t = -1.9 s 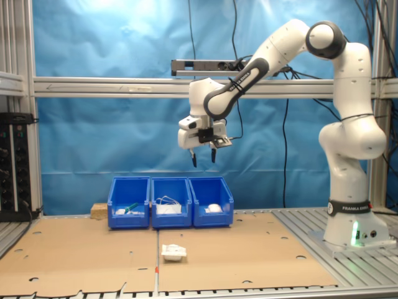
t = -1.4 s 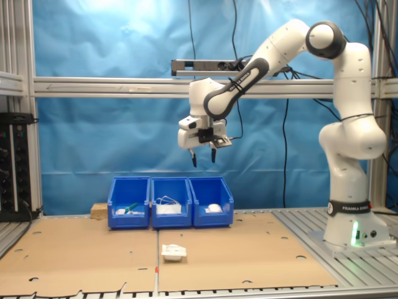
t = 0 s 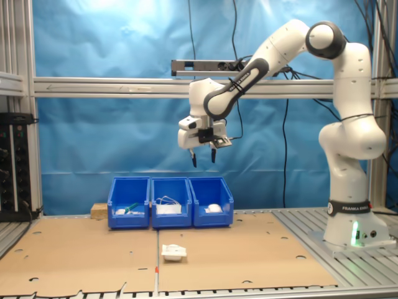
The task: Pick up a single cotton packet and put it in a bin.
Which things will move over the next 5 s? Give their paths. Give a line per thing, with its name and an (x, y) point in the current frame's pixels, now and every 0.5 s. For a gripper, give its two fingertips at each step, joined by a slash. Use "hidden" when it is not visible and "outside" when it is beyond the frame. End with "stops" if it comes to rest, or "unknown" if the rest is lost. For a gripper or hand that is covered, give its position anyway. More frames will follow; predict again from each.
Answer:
robot gripper: (195, 167)/(213, 163) (195, 167)/(213, 163) (195, 167)/(213, 162) (190, 164)/(208, 160) (183, 166)/(201, 161) (177, 174)/(196, 169) (174, 184)/(194, 180) (171, 198)/(192, 193) (168, 215)/(189, 210) (164, 232)/(187, 226) (163, 244)/(186, 237)

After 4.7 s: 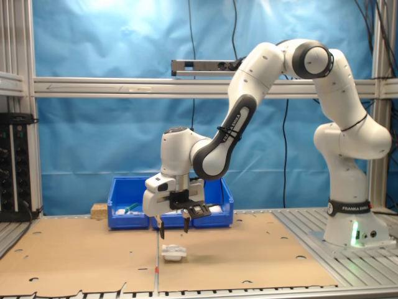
white cotton packet: (173, 252) (173, 253) (173, 253) (173, 253) (173, 253) (173, 253) (174, 253) (174, 252) (174, 250) (175, 248) (176, 233)
robot gripper: (163, 239)/(186, 232) (162, 247)/(186, 241) (162, 256)/(186, 249) (161, 262)/(186, 254) (161, 262)/(185, 254) (161, 262)/(185, 254) (163, 262)/(183, 255) (166, 261)/(181, 256) (168, 260)/(178, 256) (171, 259)/(176, 257) (172, 245)/(176, 243)

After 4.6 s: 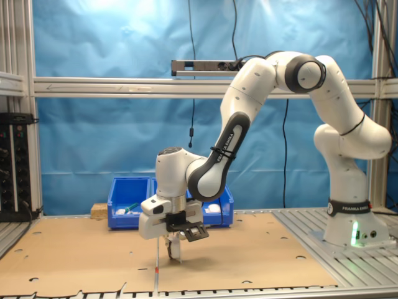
white cotton packet: (175, 248) (176, 229) (188, 200) (200, 171) (207, 159) (209, 162) (207, 165) (207, 166) (207, 174) (208, 195) (208, 211)
robot gripper: (171, 259)/(175, 257) (172, 241)/(177, 239) (184, 212)/(189, 210) (196, 182)/(200, 181) (204, 169)/(208, 168) (206, 172)/(209, 171) (204, 174)/(208, 173) (203, 174)/(207, 173) (201, 174)/(208, 172) (198, 175)/(211, 171) (195, 175)/(213, 171)

